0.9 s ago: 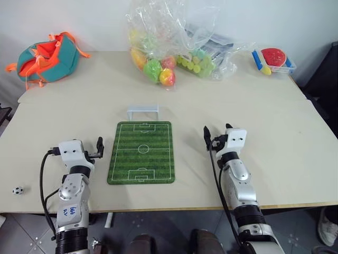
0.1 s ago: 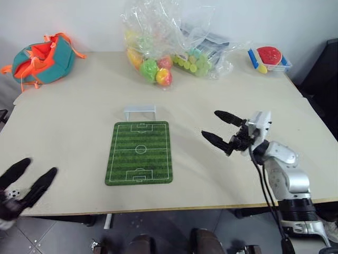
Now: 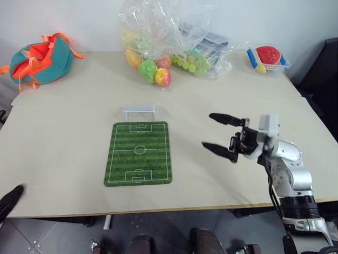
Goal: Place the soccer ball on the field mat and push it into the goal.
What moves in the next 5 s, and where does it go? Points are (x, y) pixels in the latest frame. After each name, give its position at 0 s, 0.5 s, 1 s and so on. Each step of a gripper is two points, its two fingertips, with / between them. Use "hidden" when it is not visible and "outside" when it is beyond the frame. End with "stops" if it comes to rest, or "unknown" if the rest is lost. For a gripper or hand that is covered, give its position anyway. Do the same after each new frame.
small black-and-white soccer ball: hidden (16, 192) hidden (12, 196) (12, 196) (14, 197) (78, 163) (127, 165) (141, 171) stops
left gripper: (0, 177)/(23, 186) outside (0, 183)/(20, 186) (0, 192)/(25, 195) (7, 192)/(29, 193) (15, 193)/(28, 193) (83, 158)/(88, 164) (134, 161)/(135, 169) (147, 167)/(148, 176) (149, 168)/(150, 177) (151, 165)/(151, 180)
right gripper: (202, 143)/(209, 115) (207, 167)/(204, 134) (203, 176)/(200, 140) (204, 184)/(203, 150) (209, 190)/(210, 157) (211, 192)/(213, 161) (217, 196)/(215, 160) (208, 193)/(207, 154) (204, 185)/(208, 150) (214, 190)/(217, 158) (217, 193)/(220, 161)

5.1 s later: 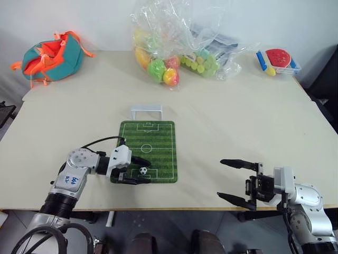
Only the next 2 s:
small black-and-white soccer ball: (142, 171) (142, 171) (142, 171) (144, 158) (143, 122)
left gripper: (151, 164)/(151, 181) (123, 159)/(125, 175) (138, 189)/(139, 194) (147, 161)/(148, 165) (126, 159)/(127, 161)
right gripper: (217, 193)/(220, 161) (217, 190)/(221, 159) (215, 182)/(219, 152) (207, 173)/(214, 145) (201, 153)/(217, 131)

